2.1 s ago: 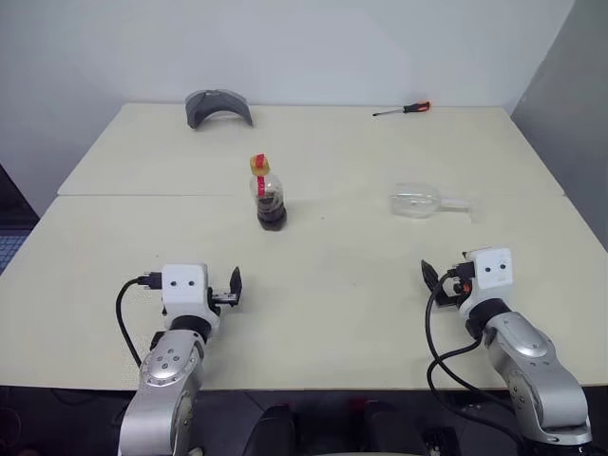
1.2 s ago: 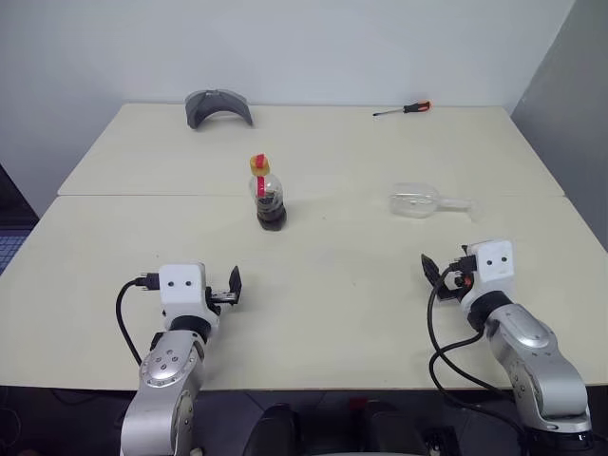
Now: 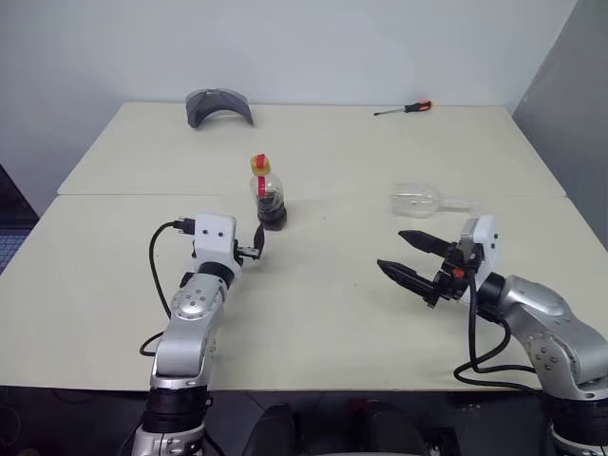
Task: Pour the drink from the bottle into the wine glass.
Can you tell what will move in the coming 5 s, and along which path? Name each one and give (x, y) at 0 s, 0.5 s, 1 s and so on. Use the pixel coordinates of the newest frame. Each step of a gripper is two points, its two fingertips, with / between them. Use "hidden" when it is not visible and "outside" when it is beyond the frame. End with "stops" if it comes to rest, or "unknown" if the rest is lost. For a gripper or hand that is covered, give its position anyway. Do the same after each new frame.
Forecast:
plastic bottle of dark drink: (268, 198) (268, 198) (268, 198) (269, 197) (274, 196) (278, 195) (297, 204) (313, 208) (318, 207) (321, 207) (314, 213)
yellow bottle cap with red tape: (259, 163) (259, 163) (259, 163) (260, 163) (266, 161) (271, 159) (294, 166) (316, 171) (321, 170) (326, 170) (314, 171)
left gripper: (219, 221)/(262, 222) (237, 209)/(278, 214) (248, 195)/(287, 199) (253, 187)/(292, 190) (258, 186)/(293, 191) (263, 185)/(294, 192) (286, 190)/(314, 203) (305, 195)/(331, 211) (310, 194)/(335, 210) (314, 193)/(339, 210) (314, 196)/(335, 216)
right gripper: (376, 260)/(398, 233) (372, 256)/(395, 231) (370, 254)/(394, 229) (366, 249)/(391, 225) (360, 228)/(386, 203) (353, 206)/(381, 182) (327, 193)/(354, 169) (303, 187)/(328, 164) (304, 175)/(322, 160) (305, 165)/(315, 157) (301, 178)/(309, 156)

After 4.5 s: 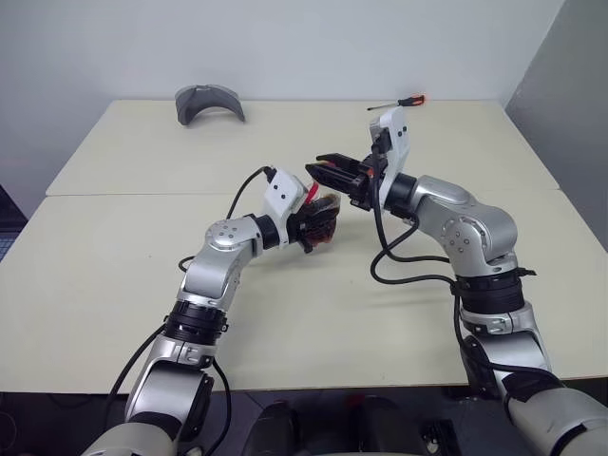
plastic bottle of dark drink: (321, 207) (314, 213) (306, 219) (298, 212) (305, 203) (307, 204) (305, 210) (303, 233) (301, 230) (295, 219) (299, 214)
yellow bottle cap with red tape: (326, 170) (314, 171) (302, 172) (293, 166) (299, 156) (303, 159) (302, 163) (295, 180) (293, 178) (289, 172) (295, 167)
left gripper: (314, 193)/(339, 210) (314, 196)/(335, 216) (314, 200)/(331, 223) (306, 195)/(323, 218) (306, 187)/(328, 206) (309, 188)/(331, 207) (309, 193)/(330, 214) (316, 212)/(331, 237) (312, 210)/(329, 235) (297, 200)/(319, 220) (301, 198)/(323, 217)
right gripper: (305, 165)/(315, 157) (301, 178)/(309, 156) (298, 191)/(303, 154) (301, 176)/(317, 142) (283, 169)/(311, 137) (278, 161)/(304, 137) (280, 163)/(288, 150) (276, 191)/(274, 167) (282, 194)/(286, 154) (276, 183)/(302, 147) (268, 170)/(297, 140)

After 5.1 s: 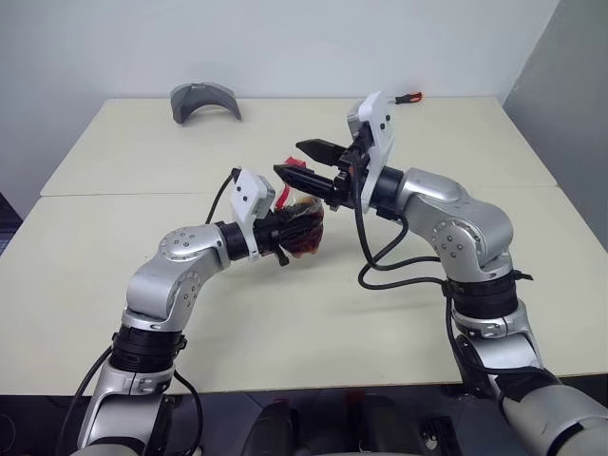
plastic bottle of dark drink: (299, 214) (300, 223) (300, 232) (302, 225) (302, 213) (302, 204) stops
yellow bottle cap with red tape: (295, 168) (292, 174) (290, 180) (294, 172) (295, 163) (296, 156) stops
left gripper: (301, 198)/(323, 217) (307, 204)/(325, 226) (313, 210)/(328, 235) (312, 205)/(329, 228) (308, 196)/(328, 217) (305, 189)/(327, 208) stops
right gripper: (273, 166)/(295, 144) (273, 174)/(283, 153) (273, 181)/(270, 162) (267, 181)/(272, 150) (270, 168)/(286, 133) (272, 158)/(297, 119) (273, 158)/(298, 120) (297, 165)/(321, 127) (313, 172)/(335, 137) (292, 171)/(314, 134) (283, 166)/(305, 129)

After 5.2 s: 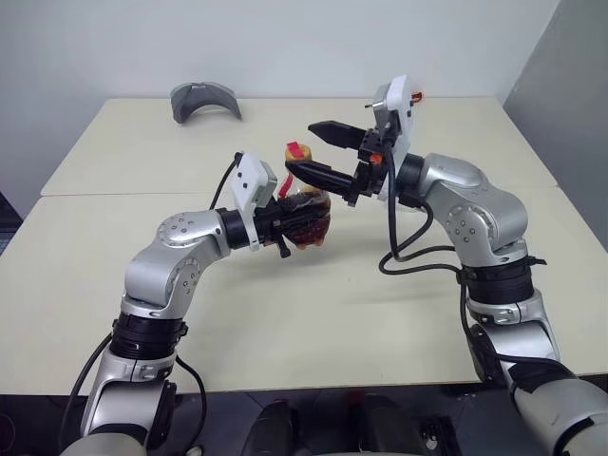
plastic bottle of dark drink: (304, 204) (304, 204) (305, 204) (305, 202) (305, 201) (304, 205) (304, 209) (305, 235) (300, 243) (287, 240) (302, 233)
yellow bottle cap with red tape: (298, 154) (297, 154) (299, 154) (299, 152) (299, 151) (298, 155) (298, 160) (305, 187) (329, 167) (400, 209) (440, 241)
left gripper: (308, 189)/(330, 208) (308, 189)/(330, 208) (308, 189)/(330, 208) (308, 187)/(330, 206) (309, 186)/(331, 205) (308, 190)/(330, 209) (309, 194)/(330, 215) (319, 217)/(334, 242) (315, 226)/(328, 252) (301, 222)/(315, 247) (314, 215)/(330, 241)
right gripper: (285, 162)/(307, 127) (301, 163)/(324, 125) (310, 176)/(329, 139) (299, 170)/(318, 135) (285, 167)/(304, 131) (283, 161)/(294, 139) (284, 163)/(291, 146) (295, 195)/(292, 174) (319, 178)/(316, 154) (388, 210)/(398, 197) (427, 238)/(445, 233)

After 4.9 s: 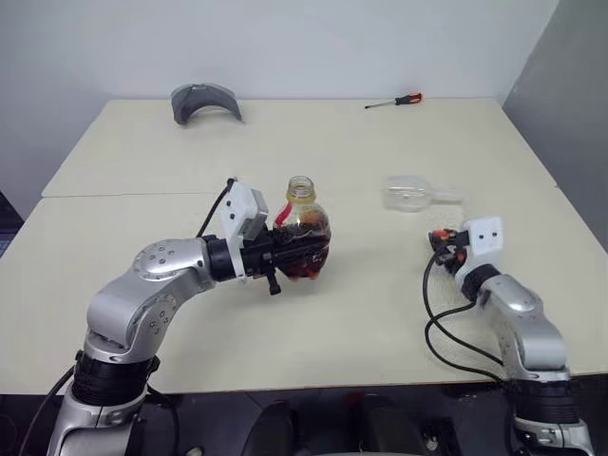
plastic bottle of dark drink: (302, 233) (301, 234) (279, 218) (191, 177) (158, 189) (167, 203) (171, 212) stops
yellow bottle cap with red tape: (441, 237) (437, 254) (437, 254) hidden hidden hidden hidden hidden hidden (437, 254) (437, 254)
left gripper: (314, 215)/(330, 240) (314, 216)/(330, 241) (284, 201)/(305, 223) (173, 166)/(210, 175) (138, 179)/(174, 182) (148, 190)/(184, 194) (153, 200)/(196, 202) (161, 220)/(207, 223) (218, 242)/(254, 259) (296, 242)/(319, 280) (301, 238)/(323, 277)
right gripper: (428, 234)/(445, 229) (423, 254)/(445, 247) (390, 243)/(426, 226) (309, 219)/(331, 184) (277, 219)/(304, 187) (283, 208)/(312, 180) (288, 202)/(318, 175) (302, 214)/(330, 186) (350, 227)/(377, 199) (425, 218)/(453, 185) (427, 211)/(452, 180)

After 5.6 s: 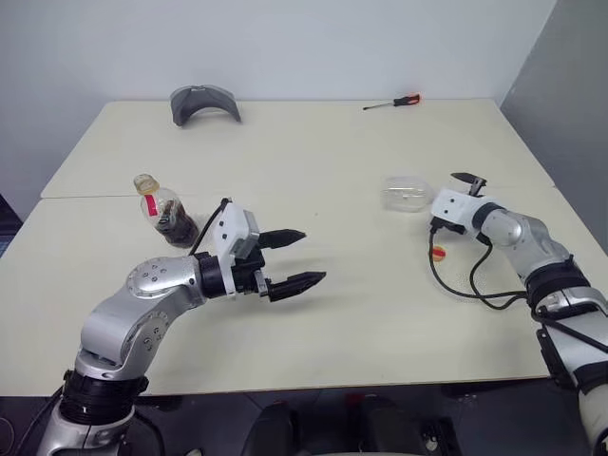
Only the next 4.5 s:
clear wine glass: (423, 195) (423, 195) (423, 194) (413, 189) (367, 184) (320, 179) (313, 190) stops
left gripper: (307, 235)/(327, 273) (305, 228)/(326, 266) (304, 227)/(325, 266) (295, 231)/(318, 267) (249, 252)/(284, 276) (203, 274)/(249, 286) (187, 278)/(237, 285) (192, 266)/(239, 274) (182, 268)/(229, 272) (159, 256)/(208, 251)
right gripper: (430, 203)/(450, 174) (429, 204)/(448, 176) (432, 202)/(447, 179) (429, 194)/(433, 188) (375, 197)/(382, 192) (322, 200)/(330, 197) (308, 214)/(318, 210) (308, 227)/(320, 219) (327, 252)/(348, 233) (351, 291)/(363, 249)

